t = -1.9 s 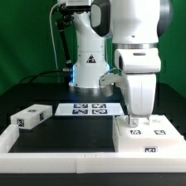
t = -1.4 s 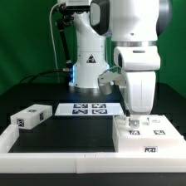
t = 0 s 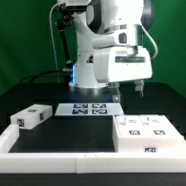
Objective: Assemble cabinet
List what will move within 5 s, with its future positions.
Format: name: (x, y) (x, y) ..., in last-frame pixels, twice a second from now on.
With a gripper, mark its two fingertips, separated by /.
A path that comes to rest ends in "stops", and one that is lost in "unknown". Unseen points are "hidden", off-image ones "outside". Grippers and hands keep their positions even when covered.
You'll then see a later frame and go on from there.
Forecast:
white cabinet body with doors: (146, 136) (146, 136) (146, 136) (146, 136) (146, 136) (146, 136) (146, 136) (142, 135) (134, 133) (131, 125) (131, 120)
gripper: (121, 102)/(136, 98) (117, 104)/(142, 99) (114, 106)/(145, 102) (118, 119)/(152, 116) (120, 122)/(153, 118) (117, 133)/(150, 129) (120, 135)/(151, 131) (132, 133)/(136, 133) (129, 131)/(129, 131) (123, 110)/(123, 110) (125, 94)/(125, 94)

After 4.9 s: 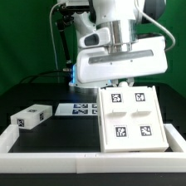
white cabinet body with doors: (131, 121) (132, 119) (133, 120) (135, 123) stops
gripper: (124, 96)/(124, 96) (126, 94)/(126, 94) (128, 86)/(129, 86) (134, 83)/(134, 83) (130, 84)/(141, 82) (87, 94)/(119, 92) (39, 95)/(70, 94) (31, 96)/(61, 95) (26, 102)/(54, 102) (15, 105)/(43, 106) (15, 112)/(42, 113)

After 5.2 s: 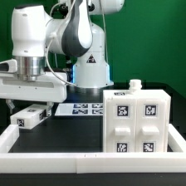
white cabinet top block: (31, 116) (34, 116) (51, 102) (81, 79) (98, 70) (108, 69) (122, 69) (135, 68) (137, 79) (139, 83) (140, 83)
gripper: (15, 114)/(42, 116) (23, 115)/(42, 116) (39, 103)/(60, 103) (72, 75)/(95, 75) (92, 68)/(117, 68) (94, 68)/(119, 68) (114, 67)/(143, 66) (119, 68)/(149, 67) (120, 78)/(150, 77) (120, 83)/(150, 82) (121, 83)/(151, 82)

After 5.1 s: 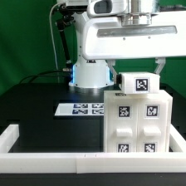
white cabinet body with doors: (137, 124) (137, 124) (138, 123) (140, 123) (140, 123) (141, 123) (143, 123) stops
white cabinet top block: (140, 83) (139, 83) (136, 83) (138, 83) (142, 81) (144, 81) stops
gripper: (121, 83)/(151, 82) (122, 83)/(152, 82) (126, 83)/(155, 82) (133, 83)/(156, 82) (140, 83)/(154, 82) (147, 82)/(151, 83) (154, 81)/(151, 84) (154, 68)/(153, 66) (150, 67)/(166, 65) (144, 66)/(180, 61) (137, 67)/(180, 61)

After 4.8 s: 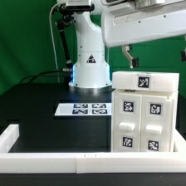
gripper: (139, 67)/(181, 61) (137, 67)/(177, 61) (141, 69)/(168, 64) (145, 77)/(156, 71) (141, 82)/(152, 76) (142, 81)/(151, 77) (135, 81)/(154, 77) (132, 81)/(159, 78) (131, 80)/(161, 78) (133, 80)/(160, 78) (136, 80)/(158, 78)

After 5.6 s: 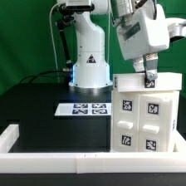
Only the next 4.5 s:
gripper: (143, 80)/(152, 79) (147, 79)/(147, 80) (150, 79)/(144, 82) (155, 69)/(148, 70) (149, 68)/(155, 68) (140, 68)/(171, 63) (131, 69)/(172, 60) (133, 69)/(175, 61) (135, 71)/(166, 63) (136, 79)/(154, 71)

